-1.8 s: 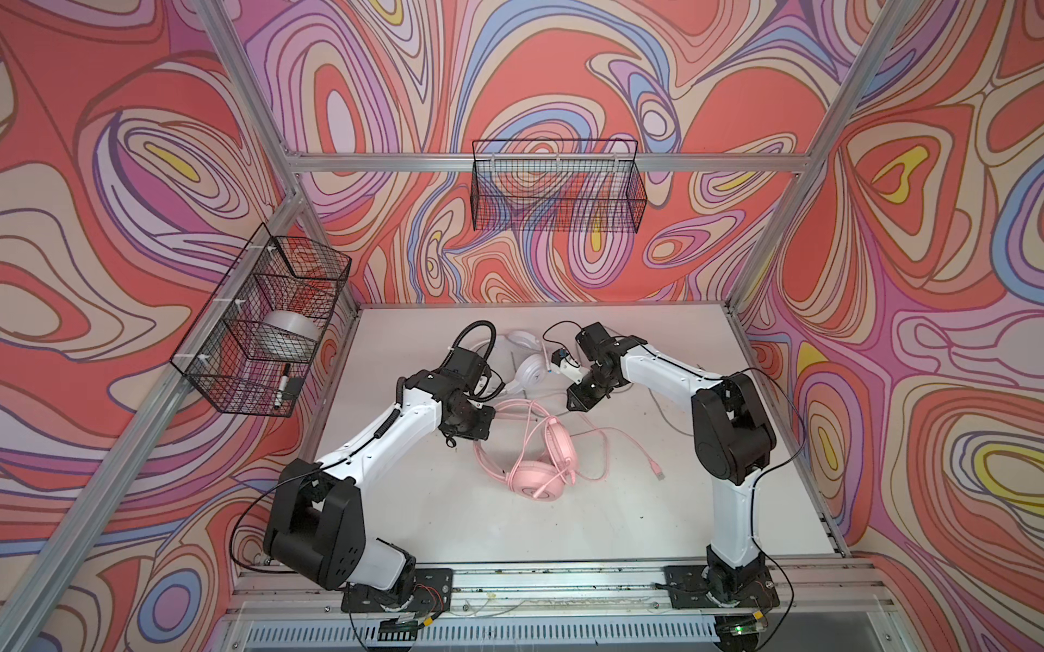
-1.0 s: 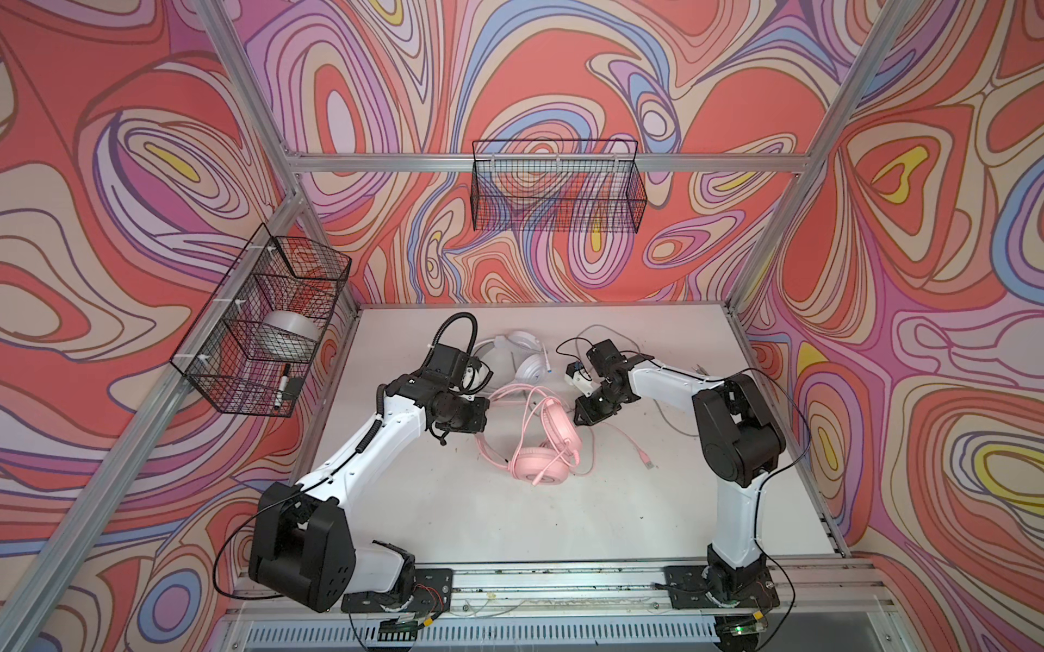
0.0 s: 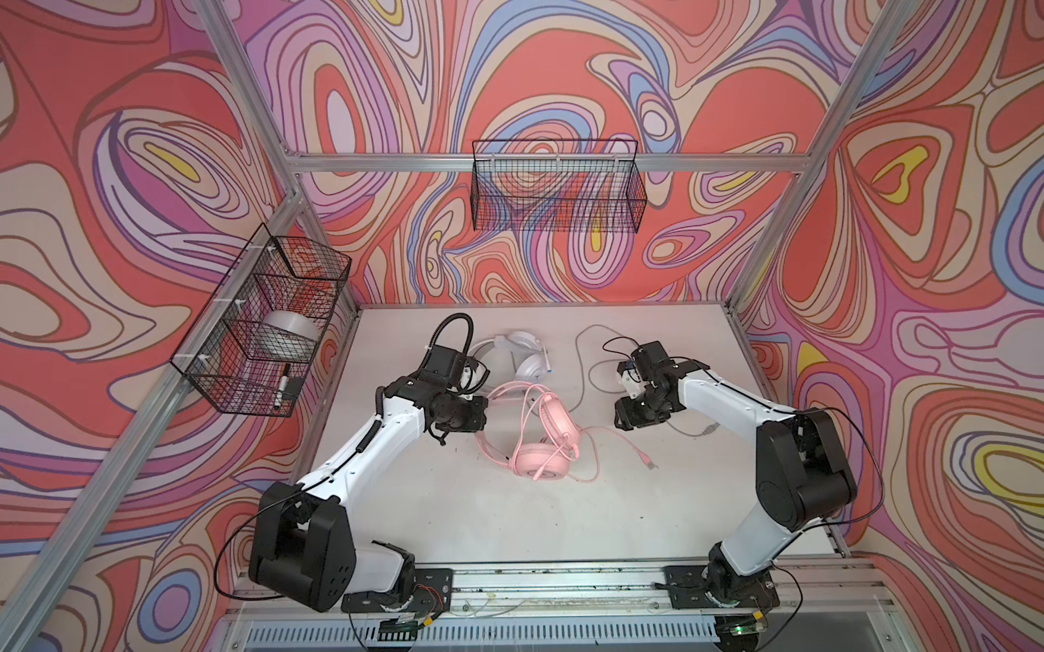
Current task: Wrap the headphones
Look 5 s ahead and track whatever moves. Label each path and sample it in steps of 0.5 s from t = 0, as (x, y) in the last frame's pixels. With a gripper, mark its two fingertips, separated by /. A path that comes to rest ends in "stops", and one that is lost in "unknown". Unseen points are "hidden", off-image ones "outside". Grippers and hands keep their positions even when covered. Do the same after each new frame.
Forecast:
pink headphones: (537, 435) (537, 435) (535, 434) (535, 434) (533, 432) (526, 406) (522, 391) (521, 394) (518, 396) (518, 406) (521, 420)
robot's left gripper: (483, 421)/(485, 421) (483, 422)/(485, 422) (483, 422)/(485, 422) (484, 422)/(485, 422) (482, 422)/(484, 422) (472, 409)/(474, 409) (466, 398)/(468, 397) (465, 404)/(467, 404) (462, 406)/(464, 405) (462, 411)/(465, 410) (464, 417)/(466, 417)
robot's right gripper: (616, 425)/(635, 421) (633, 444)/(655, 443) (634, 451)/(655, 452) (634, 458)/(651, 459) (631, 458)/(637, 458) (620, 440)/(625, 439) (604, 451)/(608, 448) (591, 453)/(593, 448) (558, 424)/(560, 418) (537, 382)/(540, 378) (554, 344)/(558, 340)

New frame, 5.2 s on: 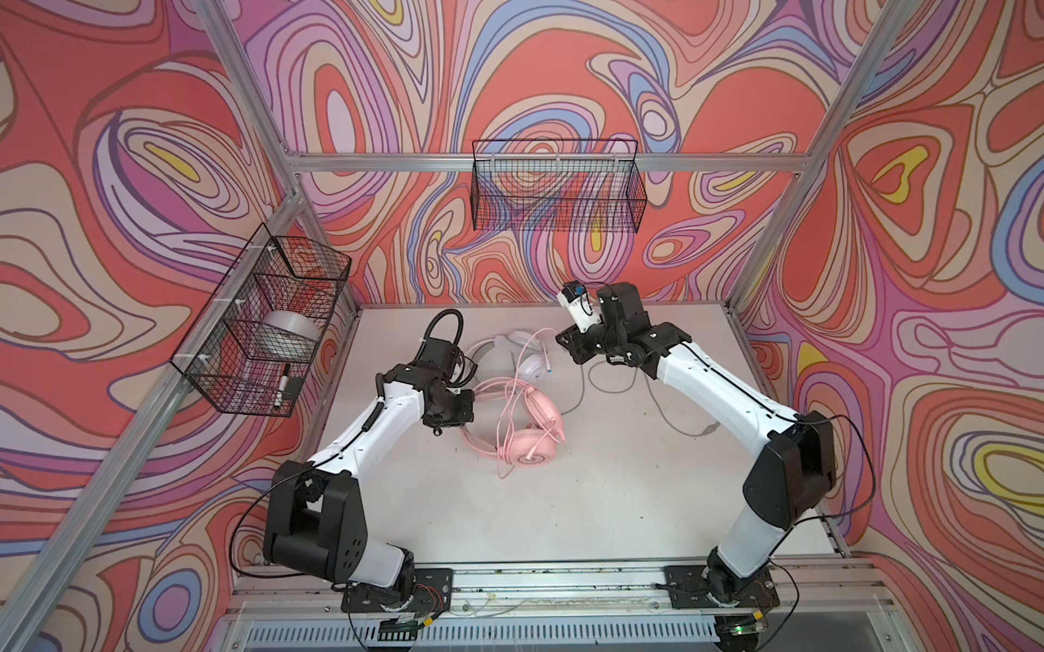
pink headphones: (522, 425) (524, 429) (525, 425) (524, 413) (521, 390) (515, 374) (512, 372) (513, 373) (520, 375) (531, 392) (536, 404)
robot's left gripper: (465, 418)/(467, 418) (468, 421)/(471, 421) (475, 418)/(477, 418) (471, 410)/(473, 410) (472, 402)/(474, 401) (468, 395)/(469, 394) (464, 396)/(465, 395) (461, 398)/(463, 397) (466, 396)/(468, 395) (478, 403)/(480, 402) (480, 406)/(482, 406)
robot's right gripper: (558, 338)/(563, 335) (581, 341)/(586, 340) (596, 360)/(601, 359) (610, 393)/(615, 392) (611, 408)/(616, 407) (601, 423)/(605, 420) (589, 438)/(593, 434) (569, 453)/(572, 447) (557, 462)/(559, 456) (550, 451)/(550, 445) (543, 437)/(543, 430)

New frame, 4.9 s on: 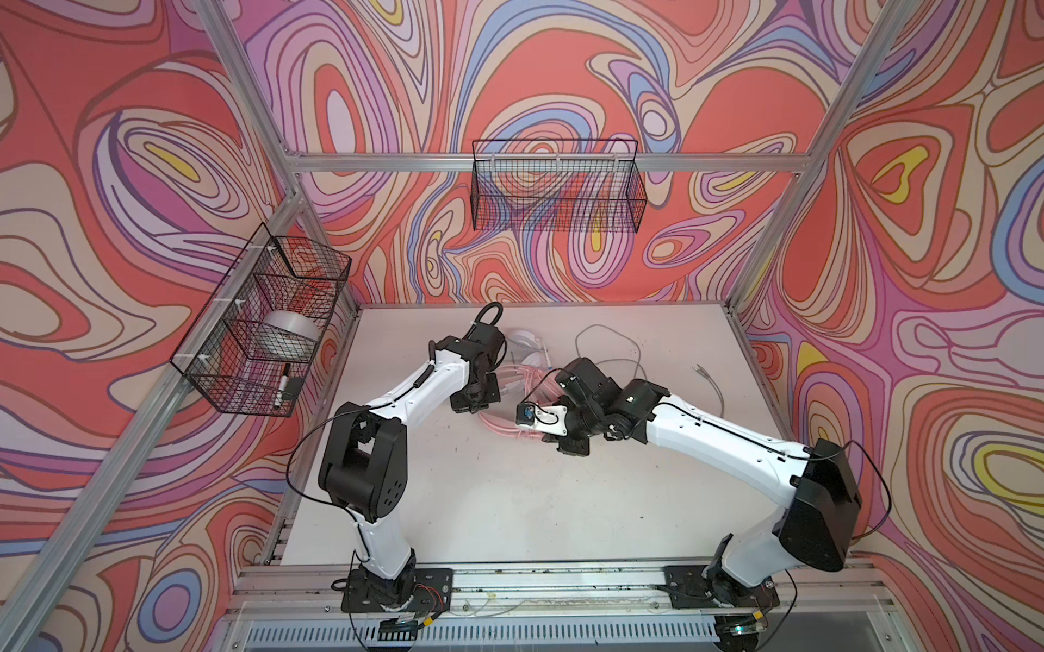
pink headphones: (535, 403) (538, 409) (542, 416) (545, 422) (546, 424) (547, 426) (550, 428) (551, 430) stops
robot's left gripper: (478, 406)/(480, 406) (485, 410)/(487, 409) (492, 412)/(494, 412) (496, 417)/(498, 417) (498, 417)/(500, 417) (499, 418)/(501, 418) (499, 418)/(501, 418) (500, 419)/(502, 419) (501, 421)/(503, 421) stops
robot's right gripper: (545, 440)/(545, 433) (538, 428)/(537, 422) (530, 422)/(530, 415) (525, 424)/(525, 418) (521, 425)/(520, 419) (520, 429)/(520, 422) (529, 429)/(529, 422) (532, 429)/(533, 417) (534, 429)/(537, 411) (540, 428)/(544, 407) (546, 410)/(554, 392)

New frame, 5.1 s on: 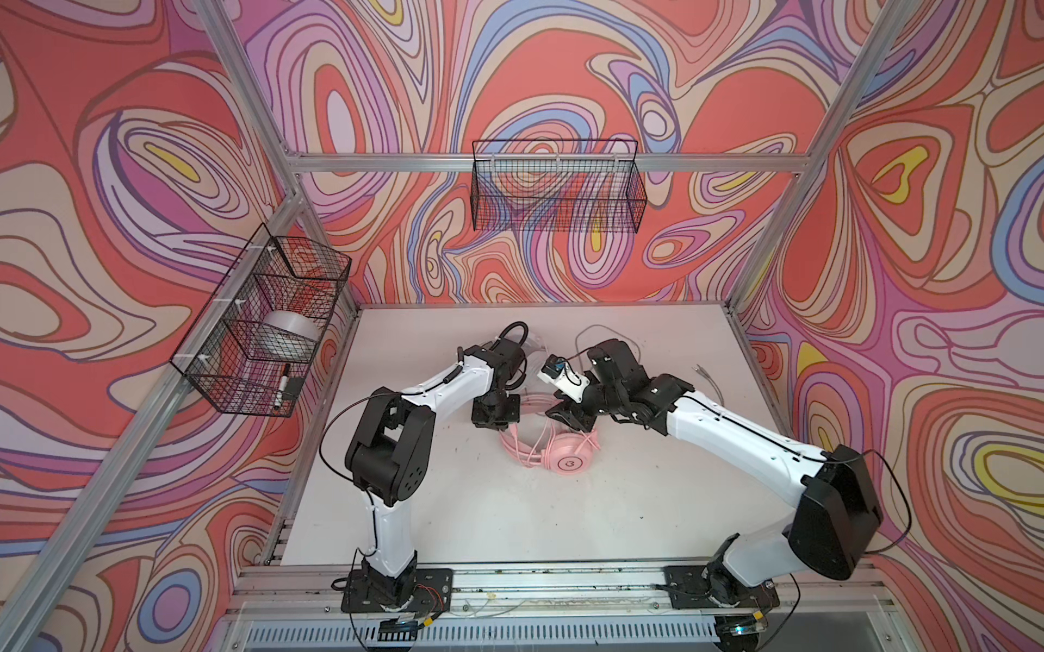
robot's right gripper: (547, 414)/(556, 396) (531, 441)/(540, 428) (513, 439)/(523, 432) (511, 436)/(519, 432) (513, 438)/(521, 435) (522, 461)/(531, 454) (509, 469)/(518, 462) (506, 463)/(515, 459) (508, 461)/(514, 458) (509, 459)/(514, 457) (520, 453)/(521, 452)

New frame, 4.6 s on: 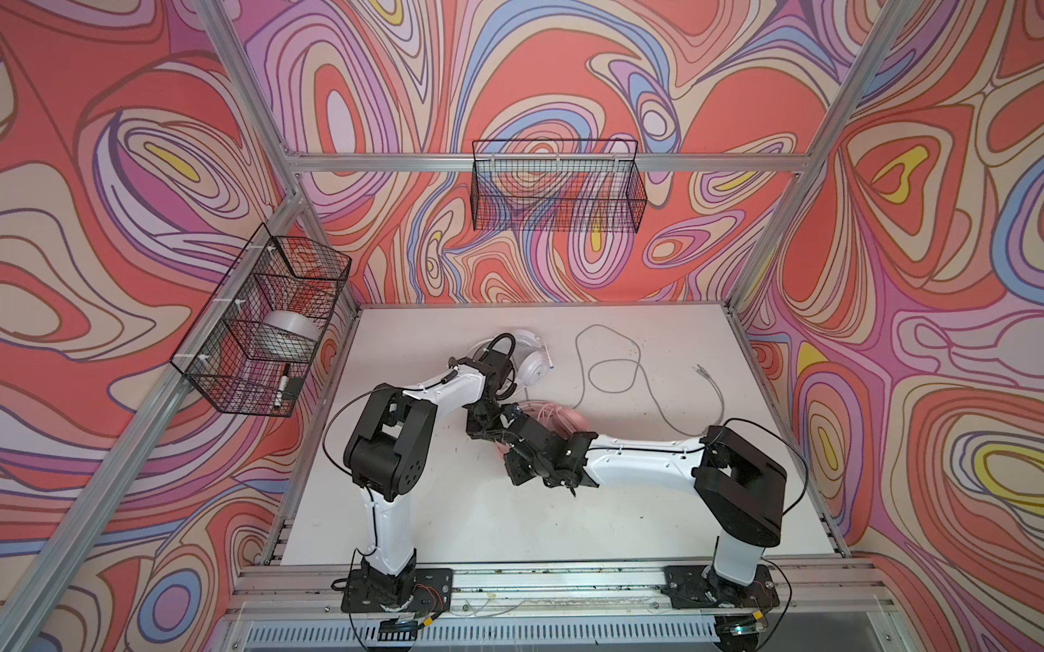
pink headphones: (546, 440) (545, 439) (543, 437) (543, 437) (540, 437) (535, 432) (514, 452) (509, 453) stops
robot's left gripper: (498, 441)/(500, 441) (499, 441)/(501, 441) (497, 439)/(499, 439) (495, 437)/(497, 437) (493, 441)/(495, 440) (483, 434)/(485, 434) (463, 451)/(466, 451) (458, 454)/(464, 453) (454, 454)/(470, 452) (446, 455)/(480, 449) (441, 459)/(481, 451)
robot's right gripper: (510, 458)/(513, 457) (523, 450)/(524, 449) (527, 440)/(529, 439) (518, 439)/(524, 438) (526, 424)/(536, 422) (575, 412)/(612, 403) (608, 415)/(650, 410) (608, 417)/(650, 412) (604, 415)/(645, 409) (601, 418)/(641, 410) (582, 418)/(620, 407)

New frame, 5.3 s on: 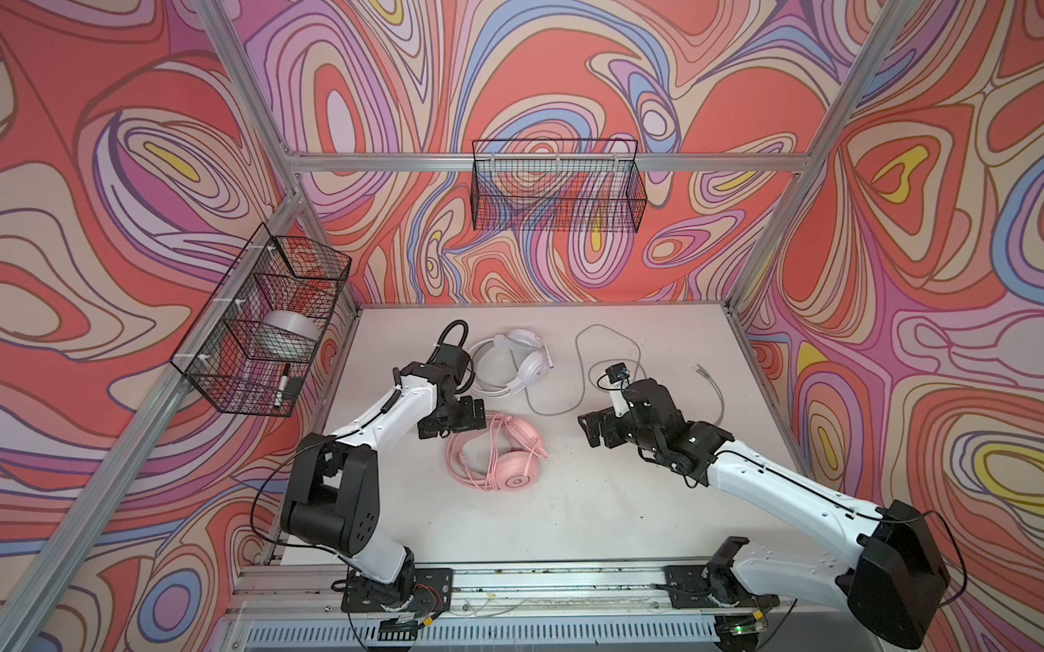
white headphones: (516, 360) (516, 360) (516, 360) (516, 360) (519, 362) (528, 352) (539, 334) stops
robot's left gripper: (438, 434)/(479, 426) (448, 397)/(484, 383) (464, 393)/(494, 380) (466, 383)/(487, 375) (471, 380)/(475, 378) (483, 371)/(485, 371) (491, 341)/(493, 341) stops
robot's right gripper: (580, 418)/(617, 406) (576, 411)/(613, 399) (564, 407)/(599, 397) (568, 405)/(603, 395) (579, 407)/(614, 397) (608, 395)/(642, 394) (596, 393)/(621, 389) (573, 386)/(589, 378) (540, 388)/(554, 380) (534, 390)/(544, 385) (538, 403)/(544, 400)

